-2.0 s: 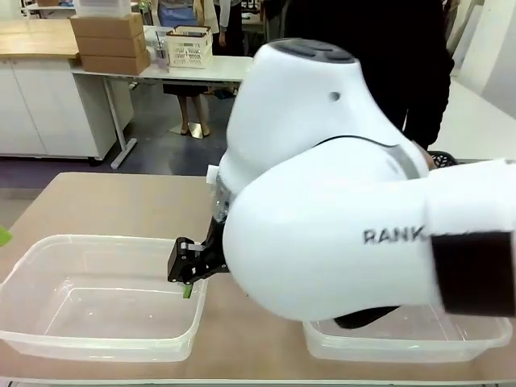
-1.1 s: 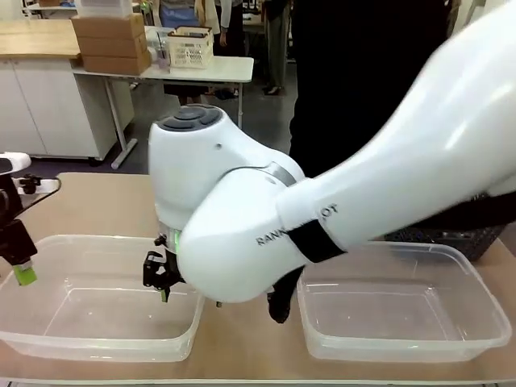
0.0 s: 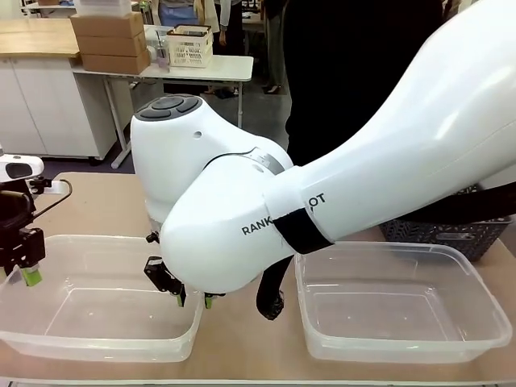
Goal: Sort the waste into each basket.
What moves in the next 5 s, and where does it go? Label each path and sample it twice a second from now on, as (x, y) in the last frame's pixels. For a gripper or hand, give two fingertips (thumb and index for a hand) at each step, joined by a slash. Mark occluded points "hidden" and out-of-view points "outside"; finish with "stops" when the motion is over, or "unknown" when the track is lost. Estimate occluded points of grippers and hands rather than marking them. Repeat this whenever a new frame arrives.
clear plastic bin: (100, 297) (98, 293) (100, 288) (129, 248) (127, 258) (179, 228) (245, 215) (260, 214) (258, 222) stops
crushed red can: hidden hidden hidden hidden (424, 198) (414, 177) hidden hidden hidden hidden hidden
bottle with pink label and blue cap: hidden hidden (432, 209) (414, 202) (411, 200) (412, 200) (414, 201) (414, 201) (414, 200) (420, 202) (418, 202)
dark gray lattice basket: (439, 206) (439, 206) (437, 206) (431, 202) stops
hand on the left: outside outside (418, 199)/(412, 214) (415, 191)/(400, 204) (421, 182)/(401, 202) (410, 185)/(390, 191) (419, 182)/(400, 194) (419, 182)/(401, 196) (414, 177)/(398, 190) (414, 179)/(401, 189) (375, 135)/(368, 154)
hand on the right: outside outside outside (412, 175)/(418, 181) (412, 174)/(421, 181) (419, 173)/(433, 191) (419, 171)/(430, 186) (415, 171)/(423, 185) (409, 173)/(415, 181) (411, 173)/(418, 183) (410, 149)/(419, 157)
robot's left gripper: (28, 285)/(21, 284) (25, 283)/(22, 282) (16, 283)/(12, 283) (34, 252)/(31, 253) (35, 260)/(32, 261) (104, 219)/(101, 221) (172, 191)/(169, 192) (178, 192)/(175, 193) (173, 206)/(170, 207) stops
robot's right gripper: (204, 305)/(187, 303) (201, 304)/(198, 304) (210, 288)/(207, 288) (256, 240)/(252, 240) (253, 242)/(250, 243) (289, 227)/(285, 227) (349, 226)/(346, 225) (359, 227)/(356, 226) (353, 230)/(350, 229) stops

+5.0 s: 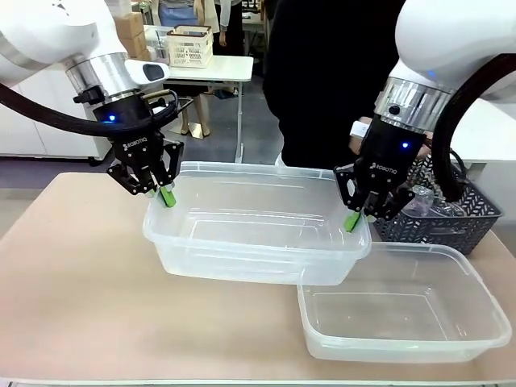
clear plastic bin: (258, 222) (258, 222) (258, 222) (258, 222) (258, 222) (258, 222) (258, 222) (258, 222) (258, 222) (257, 217) (254, 196)
crushed red can: hidden (279, 108) (236, 198) (231, 233) (229, 244) (230, 245) (230, 246) (231, 246) (231, 246) (231, 241) (230, 217)
crushed red can: hidden hidden (413, 179) (363, 122) (250, 169) (241, 193) (232, 218) (228, 223) (220, 223) (220, 218) (219, 195)
crushed black and silver can: hidden hidden hidden hidden hidden hidden (304, 105) (286, 194) (283, 224) (277, 222) (273, 200)
hand on the left: (375, 135)/(368, 154) (286, 92)/(269, 125) (253, 168)/(228, 177) (360, 115)/(357, 137) (258, 160)/(241, 186) (279, 135)/(276, 161) (299, 111)/(311, 136) (283, 168)/(270, 185) (287, 146)/(281, 160) (276, 133)/(275, 149) (242, 127)/(243, 153)
hand on the right: (410, 149)/(419, 157) (404, 177)/(409, 188) (414, 173)/(428, 184) (372, 110)/(379, 129) (404, 179)/(412, 189) outside outside outside outside outside outside
robot's right gripper: (352, 231)/(349, 230) (352, 231)/(349, 230) (352, 231)/(349, 230) (352, 231)/(349, 230) (352, 231)/(349, 230) (352, 231)/(349, 230) (352, 231)/(349, 230) (352, 231)/(349, 230) (352, 231)/(349, 230) (352, 231)/(349, 230) (348, 217)/(345, 216)

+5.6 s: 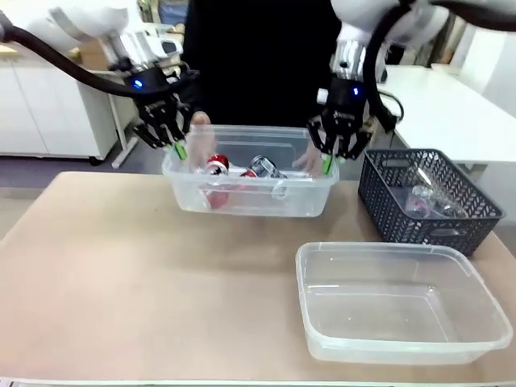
clear plastic bin: (251, 171) (250, 170) (250, 170) (250, 170) (249, 171) (251, 170) (251, 171) (250, 170) (241, 159) (231, 147) (195, 138)
crushed red can: (230, 189) (229, 189) (228, 189) (228, 189) (227, 189) (229, 188) (229, 190) (228, 188) (217, 176) (207, 164) (175, 139)
crushed red can: (217, 168) (216, 168) (214, 168) (214, 168) (213, 168) (216, 167) (216, 169) (215, 168) (209, 155) (202, 143) (183, 126)
crushed black and silver can: (269, 175) (270, 175) (270, 175) (270, 175) (268, 175) (270, 174) (268, 176) (267, 175) (256, 165) (245, 155) (207, 145)
hand on the left: (201, 119)/(205, 158) (199, 121)/(204, 157) (198, 122)/(203, 156) (198, 122)/(203, 157) (198, 122)/(202, 157) (199, 122)/(205, 156) (199, 124)/(204, 158) (198, 123)/(203, 157) (185, 115)/(187, 146) (172, 106)/(172, 135) (164, 101)/(163, 129)
hand on the right: (315, 129)/(294, 164) (315, 127)/(294, 164) (314, 125)/(293, 163) (314, 125)/(292, 162) (313, 125)/(291, 162) (310, 125)/(292, 160) (310, 128)/(291, 161) (309, 127)/(291, 161) (300, 120)/(283, 153) (292, 113)/(276, 146) (287, 108)/(271, 141)
robot's left gripper: (184, 159)/(181, 160) (182, 161)/(180, 161) (182, 160)/(180, 161) (186, 158)/(176, 161) (191, 146)/(168, 153) (189, 129)/(153, 140) (190, 132)/(152, 144) (189, 131)/(151, 143) (140, 127)/(89, 139) (139, 159)/(85, 171) (228, 204)/(171, 215)
robot's right gripper: (327, 173)/(325, 173) (327, 171)/(325, 171) (328, 171)/(325, 171) (331, 171)/(322, 170) (338, 162)/(319, 158) (353, 151)/(315, 138) (351, 157)/(312, 143) (351, 156)/(312, 142) (430, 166)/(385, 144) (469, 202)/(420, 176) outside/(472, 207)

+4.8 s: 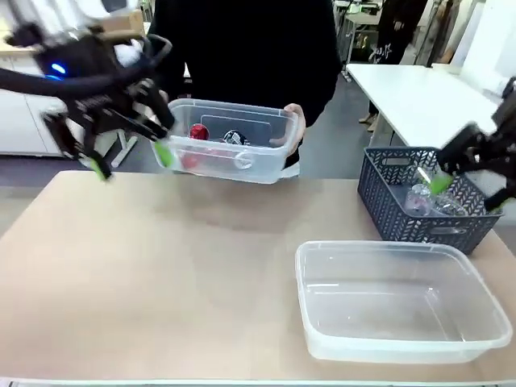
clear plastic bin: (225, 140) (145, 141) (65, 169) (69, 194) stops
clear plastic bin: (398, 302) (398, 302) (398, 302) (398, 302) (398, 302) (398, 302) (398, 302) (401, 302) (408, 296) (410, 287) (402, 278)
crushed red can: (200, 157) (139, 126) (95, 152) (102, 175) stops
crushed red can: (198, 135) (152, 124) (81, 156) (83, 180) stops
crushed black and silver can: (239, 149) (156, 145) (79, 173) (89, 203) stops
clear bottle with black neck ring: (440, 195) (440, 195) (440, 195) (440, 195) (440, 195) (440, 195) (440, 195) (441, 197) (438, 199) (433, 200) (427, 197)
bottle with pink label and blue cap: (418, 202) (418, 202) (418, 202) (418, 202) (418, 202) (418, 202) (418, 202) (408, 199) (403, 198) (401, 198) hidden
hand on the left: (164, 101)/(163, 129) outside (52, 141)/(62, 156) (54, 168)/(63, 178) outside outside (352, 127)/(347, 144) (402, 166)/(397, 184) (418, 179)/(408, 194) (420, 180)/(409, 193) (421, 175)/(412, 191)
hand on the right: (287, 108)/(271, 141) outside outside (327, 167)/(332, 177) outside outside (415, 161)/(440, 176) (424, 174)/(451, 182) (421, 171)/(447, 194) (417, 170)/(441, 200) (417, 177)/(441, 197)
robot's left gripper: (173, 170)/(117, 182) (310, 239)/(251, 247) (313, 238)/(254, 246) (331, 314)/(274, 319) (332, 302)/(283, 310) (320, 299)/(284, 307) (316, 303)/(295, 307) (308, 303)/(303, 304) (307, 300)/(304, 301) (293, 271)/(290, 271) (276, 273)/(273, 274)
robot's right gripper: (488, 213)/(436, 196) outside/(514, 214) outside/(506, 214) outside/(468, 249) (489, 286)/(444, 283) (488, 283)/(452, 279) (482, 278)/(461, 275) (473, 278)/(468, 278) (474, 275)/(470, 275) (514, 278)/(511, 277) (489, 237)/(484, 236)

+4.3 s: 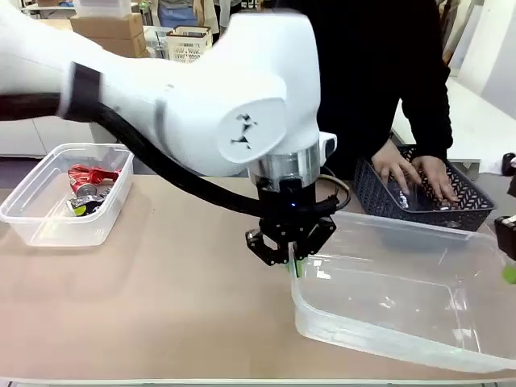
clear plastic bin: (414, 291) (406, 281) (397, 272) (344, 257) (290, 242) (257, 233) stops
clear bottle with black neck ring: (435, 201) (430, 198) (424, 196) (426, 198) (428, 200) (424, 200) (423, 182) (359, 139) (254, 137) (252, 206) (242, 248)
bottle with pink label and blue cap: (401, 198) hidden hidden hidden hidden hidden hidden hidden hidden hidden (354, 136)
hand on the left: (420, 181)/(407, 193) (421, 177)/(411, 192) (422, 173)/(414, 190) (429, 180)/(421, 197) (435, 187)/(427, 204) (429, 183)/(421, 198) (415, 159)/(408, 175) (354, 121)/(338, 145) (237, 105)/(229, 138) (234, 144)/(241, 173) (301, 115)/(300, 136)
hand on the right: (417, 167)/(441, 201) (417, 174)/(441, 198) (418, 181)/(441, 196) (415, 176)/(434, 189) (413, 171)/(427, 183) (418, 172)/(431, 186) (425, 166)/(438, 186) (412, 164)/(418, 183) (395, 187)/(401, 205) (396, 182)/(403, 198) (365, 129)/(365, 149)
robot's left gripper: (301, 279)/(298, 280) (266, 260)/(263, 261) (280, 277)/(277, 277) (208, 244)/(205, 245) (152, 234)/(149, 235) stops
robot's right gripper: (507, 280)/(502, 280) (482, 230)/(476, 229) (490, 240)/(485, 239) (413, 206)/(408, 205) (360, 201)/(355, 200) stops

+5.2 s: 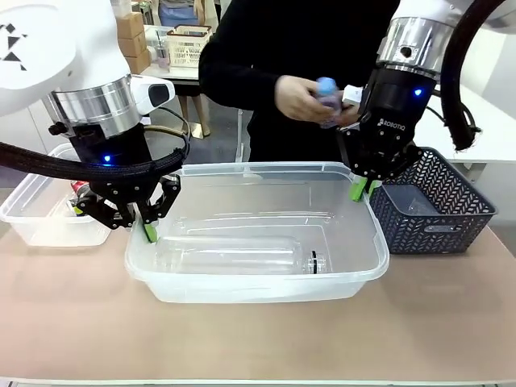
clear plastic bin: (257, 232) (257, 232) (257, 232) (257, 232) (257, 232) (257, 232) (254, 211) (251, 190) (248, 168) (250, 170) (251, 172)
clear bottle with black neck ring: (241, 257) (241, 257) (241, 257) (241, 257) (241, 257) (241, 257) (240, 232) (239, 206) (238, 181) (240, 182) (242, 184)
bottle with pink label and blue cap: (328, 103) (235, 174) (224, 223) (222, 224) (220, 225) (218, 227) (217, 207) (217, 187) (216, 167) (218, 168) (220, 169)
crumpled clear plastic bottle: (419, 213) (421, 210) (355, 101) (331, 138) (307, 174) (283, 211) (281, 194) (280, 177) (278, 160) (280, 162) (281, 164)
hand on the left: (324, 87)/(334, 112) (264, 153)/(251, 172) (355, 81)/(343, 99) (307, 100)/(302, 120) (260, 119)/(261, 140) (213, 137)/(219, 160) (206, 131)/(212, 158) (199, 125)/(204, 156) (192, 119)/(197, 153) (194, 120)/(199, 155) (197, 121)/(202, 156)
hand on the right: (343, 98)/(338, 122) (414, 202)/(439, 214) (360, 92)/(357, 118) (347, 101)/(341, 124) (333, 110)/(324, 130) (319, 119)/(308, 135) (318, 120)/(305, 142) (318, 120)/(303, 149) (317, 120)/(300, 156) (318, 122)/(302, 158) (320, 124)/(303, 160)
robot's left gripper: (153, 238)/(149, 239) (153, 238)/(149, 239) (153, 238)/(149, 239) (153, 238)/(149, 239) (153, 238)/(149, 239) (153, 238)/(149, 239) (153, 239)/(150, 239) (161, 182)/(158, 183) (172, 176)/(169, 176) stops
robot's right gripper: (360, 201)/(355, 200) (360, 201)/(355, 200) (360, 201)/(355, 200) (360, 201)/(355, 200) (360, 201)/(355, 200) (360, 201)/(355, 200) (359, 200)/(354, 199) (338, 147)/(334, 147) (328, 144)/(324, 143) (333, 150)/(329, 150) (333, 150)/(329, 150)

